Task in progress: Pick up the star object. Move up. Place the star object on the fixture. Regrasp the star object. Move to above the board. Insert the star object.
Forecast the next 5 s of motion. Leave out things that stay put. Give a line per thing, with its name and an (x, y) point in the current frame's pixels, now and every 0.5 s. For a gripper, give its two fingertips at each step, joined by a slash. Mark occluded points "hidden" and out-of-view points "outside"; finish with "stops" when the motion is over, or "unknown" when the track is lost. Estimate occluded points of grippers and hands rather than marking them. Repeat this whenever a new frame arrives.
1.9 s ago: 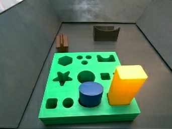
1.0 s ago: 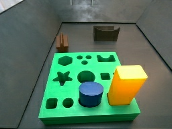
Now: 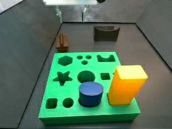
brown star peg: (62, 43) (62, 43) (62, 43) (60, 43) (60, 43) (58, 43) (60, 43) (60, 39) (59, 34) (59, 28) (57, 19)
gripper: (82, 22)/(64, 23) (78, 33)/(59, 35) (75, 42)/(56, 44) (66, 46)/(48, 48) (67, 47)/(48, 49) (63, 50)/(55, 51) (65, 50)/(57, 51) (66, 48)/(58, 48) (65, 40)/(56, 41) (65, 35)/(56, 36) (64, 27)/(54, 27)

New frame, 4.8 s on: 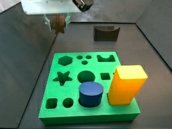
brown star peg: (58, 23) (56, 14) (59, 5) (69, 0) (79, 0) (88, 0) (95, 0) (102, 2) (106, 7) (107, 16) (107, 24)
gripper: (64, 30)/(55, 31) (63, 21)/(53, 22) (64, 10)/(54, 11) (74, 4)/(65, 4) (84, 0)/(75, 1) (92, 0)/(84, 1) (100, 3)/(92, 3) (107, 3)/(99, 4) (114, 4)/(105, 4) (112, 19)/(104, 18) (112, 27)/(104, 26)

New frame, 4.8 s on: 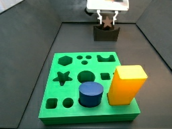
gripper: (111, 26)/(104, 26) (112, 27)/(104, 26) (117, 25)/(101, 25) (120, 12)/(102, 12) (123, 2)/(104, 1) (123, 1)/outside (122, 2)/outside (121, 1)/outside outside outside outside

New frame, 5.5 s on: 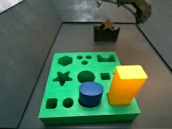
brown star peg: (107, 26) (107, 26) (107, 26) (107, 26) (107, 21) (108, 9) (109, 0) hidden hidden hidden hidden
gripper: (117, 6)/(99, 6) (115, 18)/(99, 19) (114, 28)/(98, 29) (114, 29)/(98, 29) (111, 23)/(104, 24) (113, 11)/(105, 12) outside outside outside outside outside

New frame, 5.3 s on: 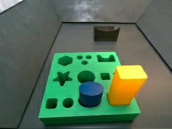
brown star peg: hidden hidden hidden (78, 0) (73, 6) (66, 22) (59, 40) (57, 51) (58, 56) (58, 59) (57, 62)
gripper: outside outside outside outside outside (71, 20)/(59, 17) (63, 40)/(53, 36) (61, 52)/(51, 47) (62, 56)/(52, 52) (60, 60)/(50, 55) (60, 63)/(49, 58)

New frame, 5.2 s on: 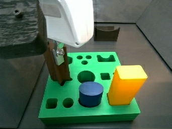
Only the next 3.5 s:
brown star peg: (57, 63) (58, 64) (58, 64) (60, 65) (62, 65) (60, 66) (57, 68) (53, 74)
green shape board: (88, 86) (88, 86) (88, 86) (89, 86) (90, 86) (88, 84) (84, 83) (80, 85)
blue oval peg: (91, 94) (91, 94) (91, 94) (92, 94) (92, 94) (91, 93) (85, 91) (82, 92)
yellow rectangular block: (126, 84) (126, 84) (126, 84) (127, 84) (128, 84) (125, 83) (119, 81) (116, 81)
gripper: (61, 62)/(50, 58) (61, 63)/(50, 58) (61, 64)/(51, 59) (64, 64)/(54, 60) (66, 63)/(56, 59) (64, 65)/(54, 60) (60, 67)/(50, 63) (55, 72)/(44, 68)

